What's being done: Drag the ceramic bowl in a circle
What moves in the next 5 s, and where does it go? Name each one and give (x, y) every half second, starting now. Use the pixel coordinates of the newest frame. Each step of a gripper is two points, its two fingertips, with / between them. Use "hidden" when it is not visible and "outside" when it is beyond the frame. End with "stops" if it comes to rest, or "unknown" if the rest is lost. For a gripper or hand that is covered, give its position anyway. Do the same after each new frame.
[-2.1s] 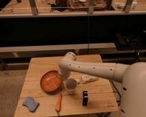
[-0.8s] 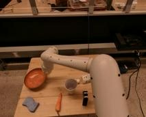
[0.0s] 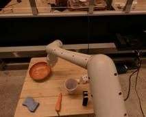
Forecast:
orange ceramic bowl: (40, 71) (40, 71) (40, 71) (40, 71) (40, 71) (40, 71) (40, 72) (46, 74) (43, 78) (35, 83) (30, 79)
robot's right gripper: (51, 66)/(48, 66) (54, 67)/(52, 66) (58, 69)/(49, 67) (59, 69)/(45, 67) (57, 69)/(43, 67) (54, 71)/(43, 70) (51, 71)/(49, 71) (56, 72)/(56, 72) (57, 78)/(56, 78) (46, 81)/(45, 81) (39, 76)/(38, 76)

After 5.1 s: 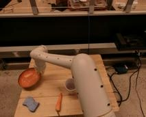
orange ceramic bowl: (29, 78) (41, 72) (51, 70) (54, 76) (49, 82) (41, 85) (35, 81) (36, 74) (43, 71) (53, 69) (53, 78)
robot's right gripper: (39, 74)/(38, 75) (48, 69)/(47, 69) (62, 69)/(61, 69) (65, 76)/(64, 76) (60, 81)/(59, 81) (50, 82)/(49, 82) (46, 77)/(45, 77) (44, 72)/(43, 72) (54, 69)/(53, 69) (63, 69)/(62, 68) (64, 74)/(63, 75)

